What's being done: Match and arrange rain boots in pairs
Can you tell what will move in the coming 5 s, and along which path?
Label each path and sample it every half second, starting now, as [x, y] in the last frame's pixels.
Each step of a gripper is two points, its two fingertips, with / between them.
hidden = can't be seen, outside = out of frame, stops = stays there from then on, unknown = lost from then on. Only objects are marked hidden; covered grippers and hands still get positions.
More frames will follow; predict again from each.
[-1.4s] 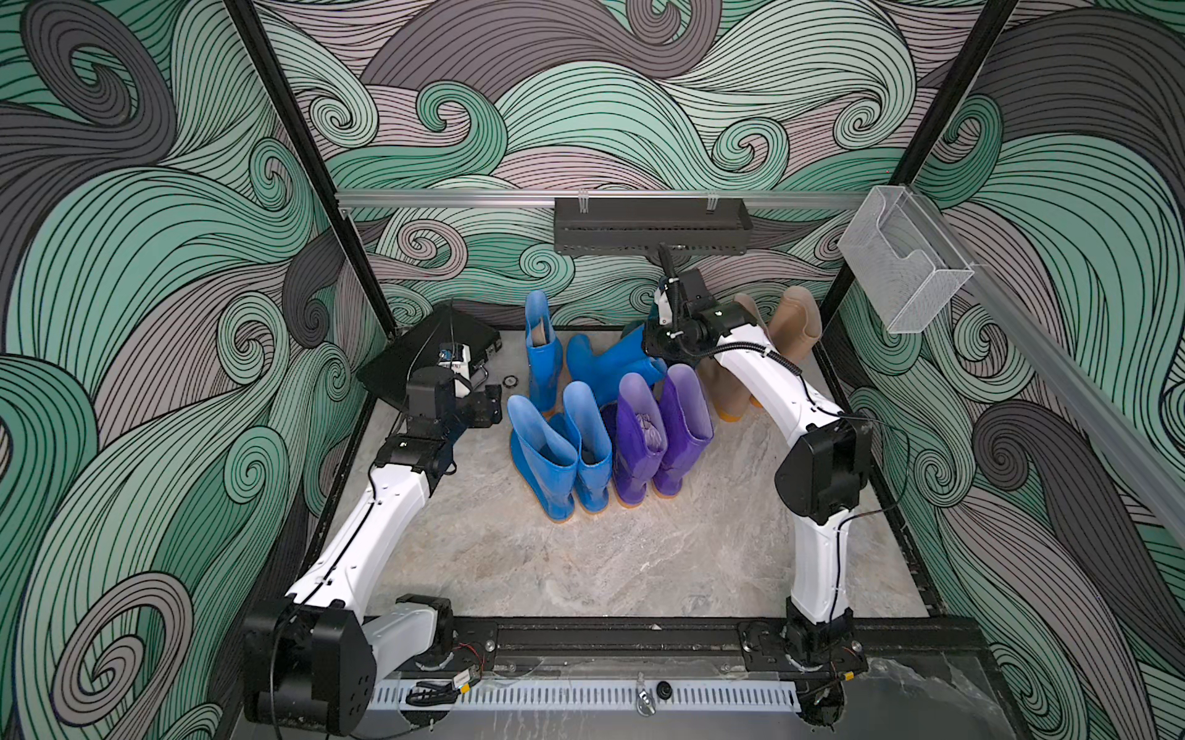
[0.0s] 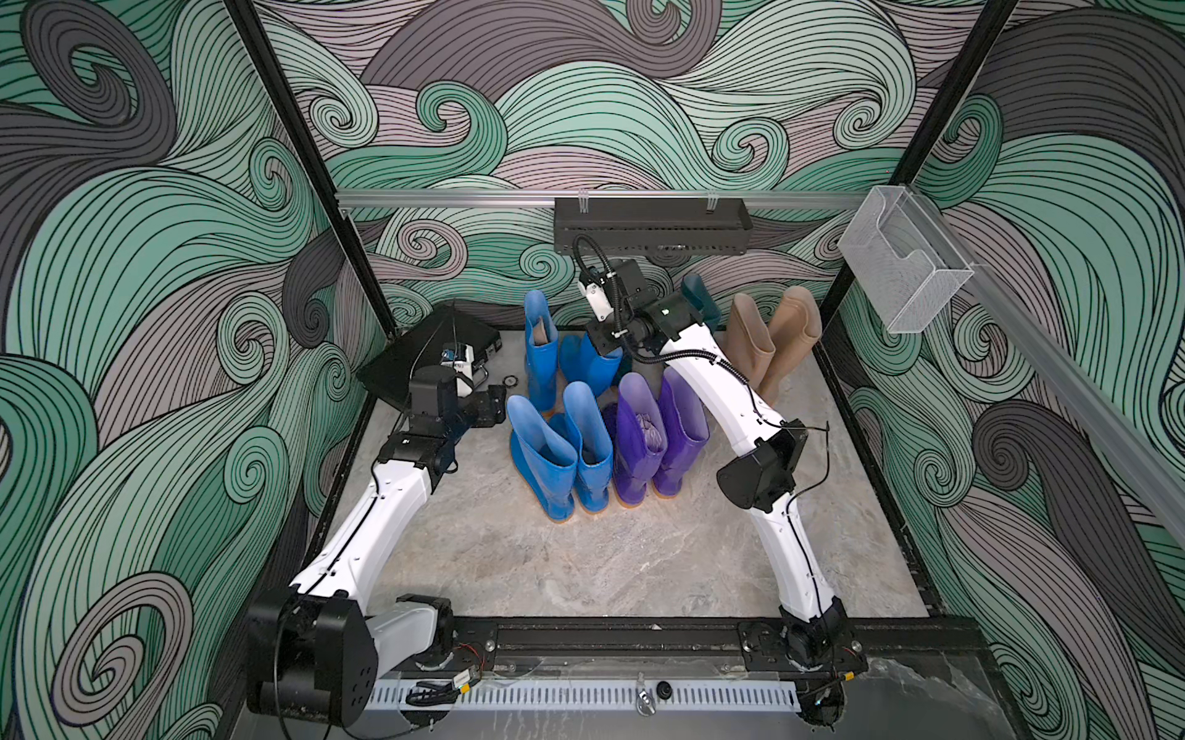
robot's left gripper: [469, 391]/[504, 389] [474, 381]/[510, 379] [489, 313]/[529, 307] [541, 314]/[542, 314] [555, 293]/[556, 292] [564, 305]/[565, 305] [548, 307]/[550, 306] [535, 307]/[553, 300] [528, 301]/[549, 294] [482, 326]/[518, 323] [431, 460]/[474, 455]
robot's right gripper: [597, 329]/[599, 328] [590, 322]/[592, 320] [587, 320]/[590, 318] [593, 316]/[595, 314] [610, 307]/[612, 305] [603, 301]/[605, 299] [589, 298]/[591, 296] [568, 280]/[598, 257] [572, 290]/[604, 270] [636, 314]/[678, 294] [737, 468]/[788, 463]

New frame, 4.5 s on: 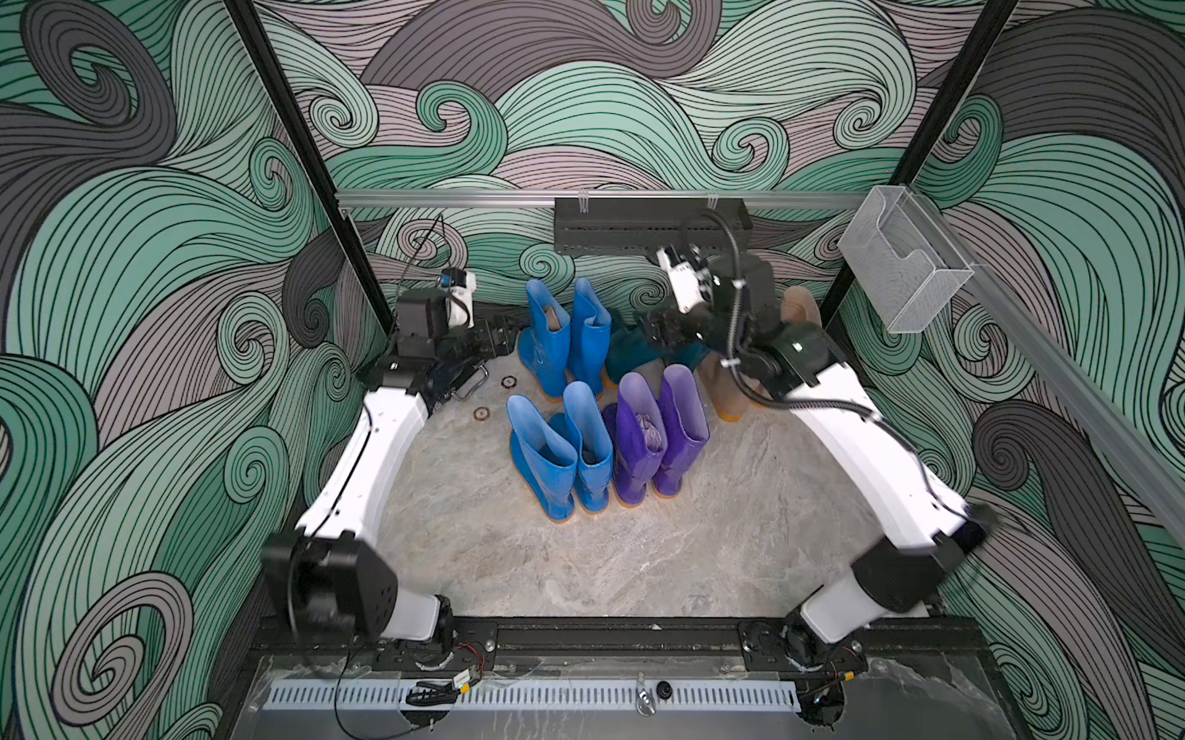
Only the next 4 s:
robot's left gripper: [482, 326]/[518, 323] [431, 460]/[474, 455] [436, 429]/[476, 424] stops
robot's right gripper: [635, 314]/[678, 294] [737, 468]/[788, 463] [734, 437]/[780, 437] [728, 428]/[773, 426] stops

